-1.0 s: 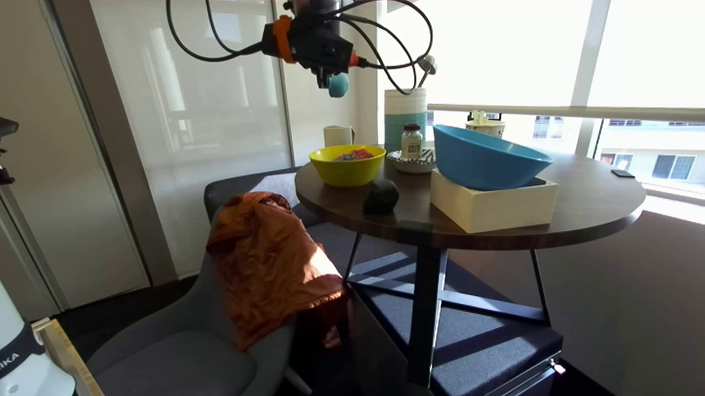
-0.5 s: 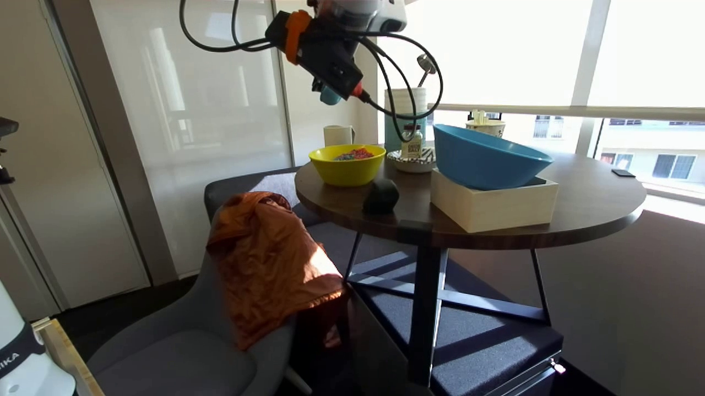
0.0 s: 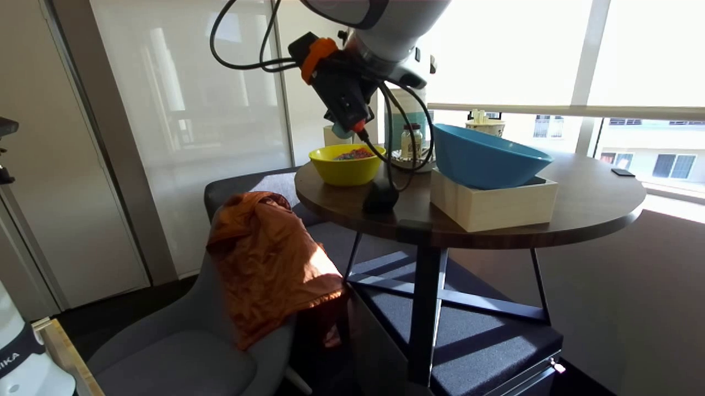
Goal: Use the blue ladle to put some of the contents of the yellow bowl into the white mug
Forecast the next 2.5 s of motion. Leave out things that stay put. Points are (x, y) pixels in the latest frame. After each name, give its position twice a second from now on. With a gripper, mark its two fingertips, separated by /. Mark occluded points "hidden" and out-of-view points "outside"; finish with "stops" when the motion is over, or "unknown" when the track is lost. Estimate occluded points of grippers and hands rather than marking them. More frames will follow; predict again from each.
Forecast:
blue ladle: (344, 125) (344, 128) (344, 133) (342, 149) (350, 153) (359, 156)
gripper: (332, 120)/(330, 117) (332, 121)/(329, 118) (330, 125)/(329, 122) (324, 144)/(322, 141) (340, 157)/(337, 149) (382, 163)/(367, 137)

